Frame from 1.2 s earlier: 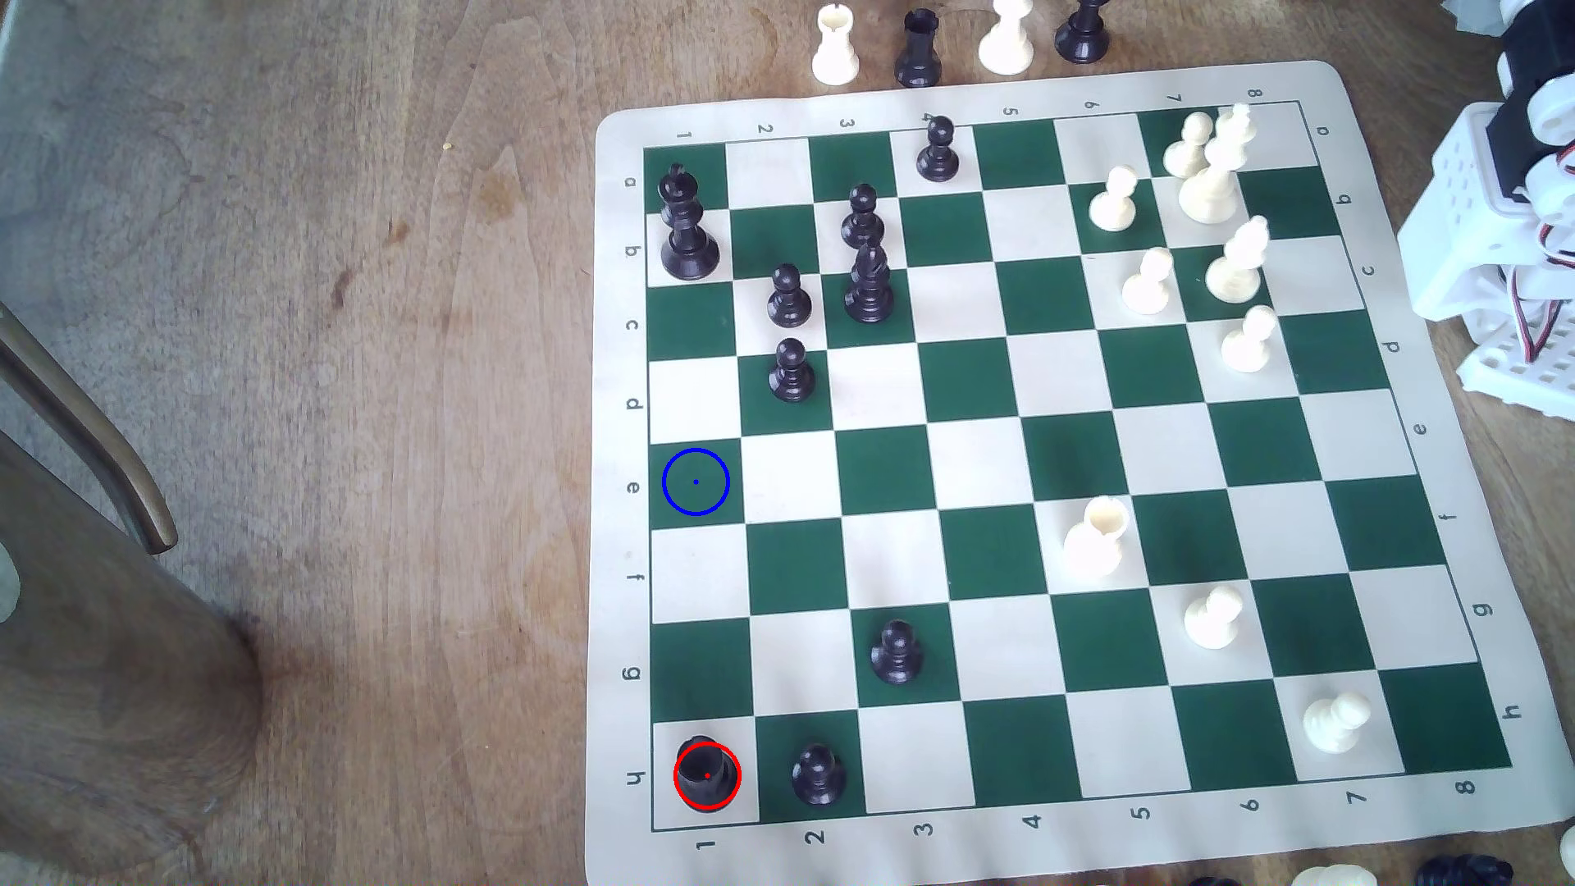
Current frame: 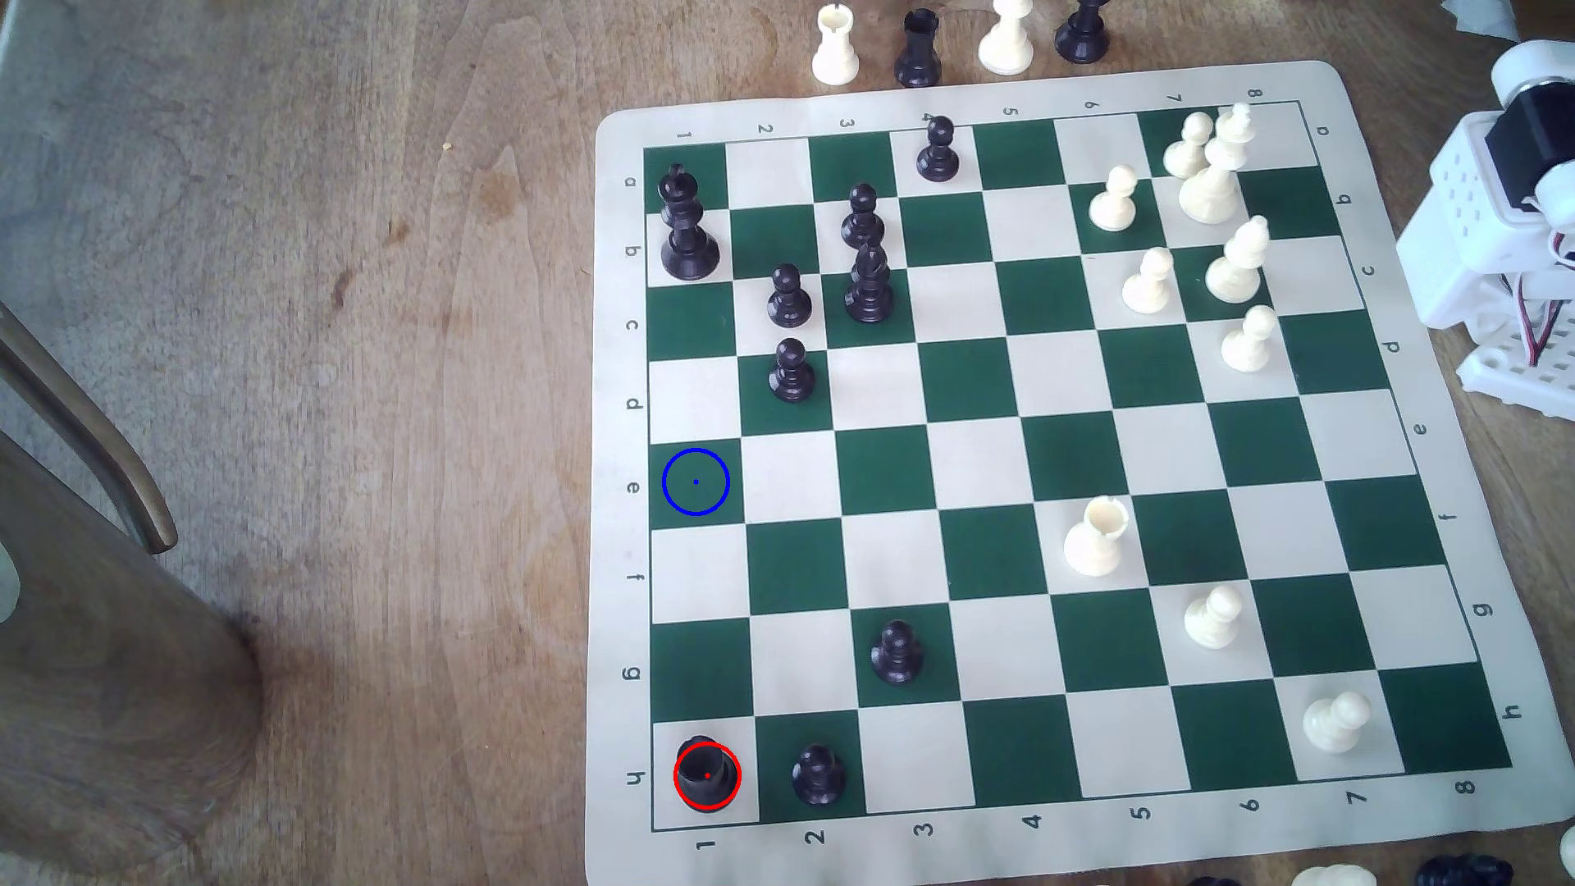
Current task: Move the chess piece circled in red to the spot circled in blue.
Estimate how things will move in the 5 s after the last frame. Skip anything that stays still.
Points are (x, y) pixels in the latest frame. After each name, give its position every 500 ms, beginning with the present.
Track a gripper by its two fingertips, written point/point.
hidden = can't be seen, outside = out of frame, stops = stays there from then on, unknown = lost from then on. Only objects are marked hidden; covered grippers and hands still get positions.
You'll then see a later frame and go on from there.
black rook: (706, 773) (706, 773) (706, 773) (706, 773) (706, 773) (706, 773) (706, 773) (706, 773) (706, 773) (680, 722) (648, 659)
gripper: outside outside (946, 426)/(944, 423) (811, 671)/(798, 649) (754, 722)/(723, 665) (696, 767)/(666, 702) (684, 784)/(656, 719) (684, 789)/(659, 729) (694, 800)/(674, 753) (697, 819)/(682, 785) (695, 819)/(687, 801)

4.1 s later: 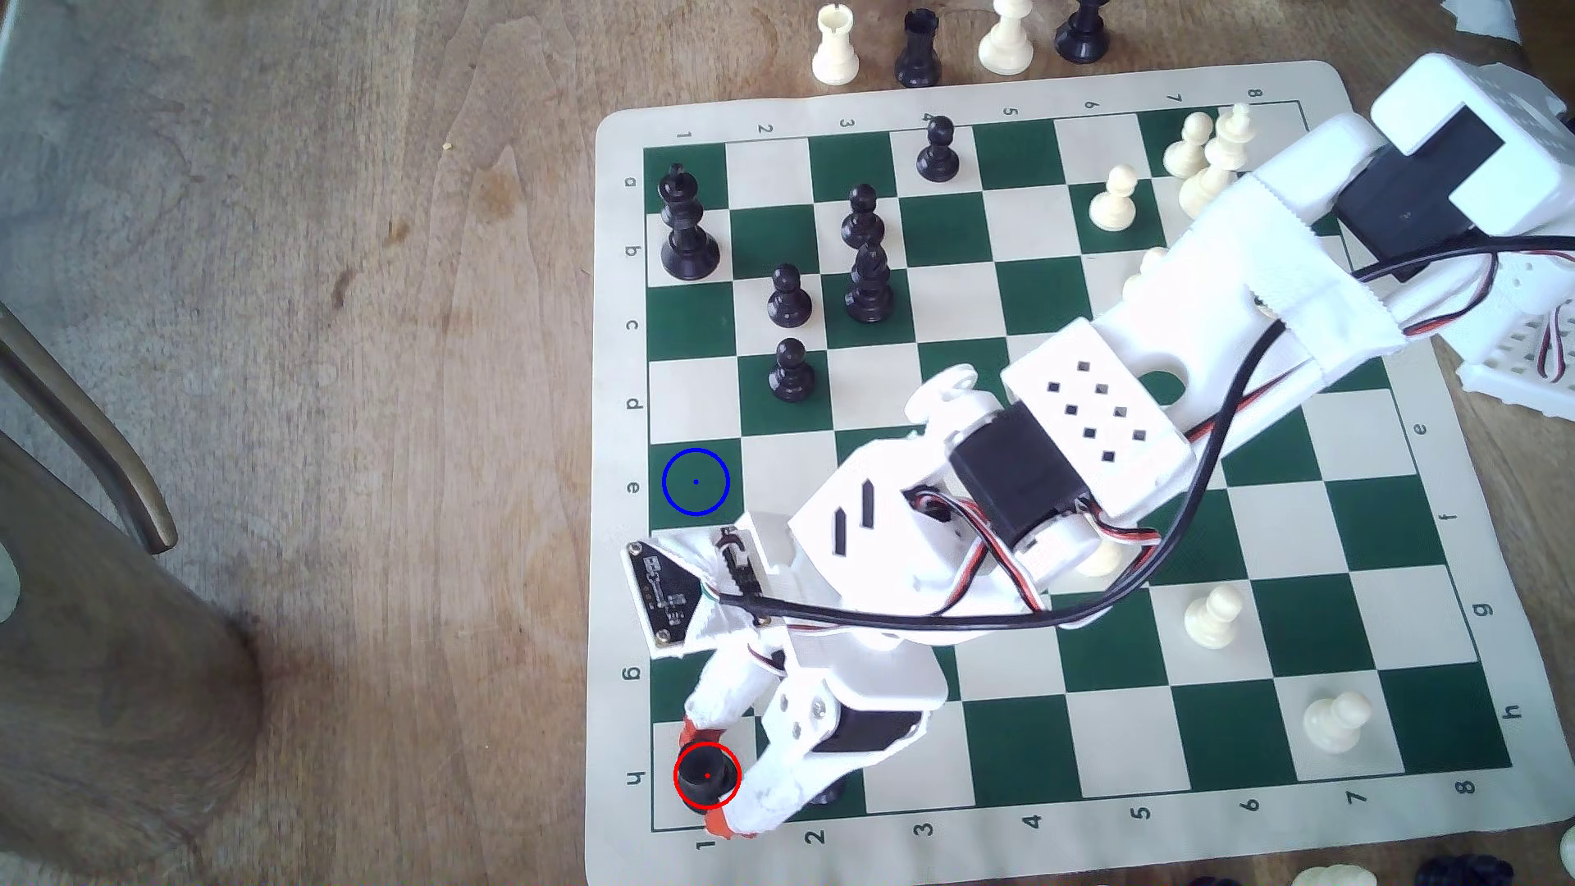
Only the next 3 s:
black rook: (706, 773) (674, 709) (641, 646) (621, 586) (648, 540) (675, 493) (692, 465)
gripper: (702, 813)/(682, 769) (697, 819)/(688, 797) (683, 815)/(676, 797) (585, 592)/(582, 574) (607, 479)/(606, 463) (658, 466)/(658, 451) (664, 493)/(663, 477)

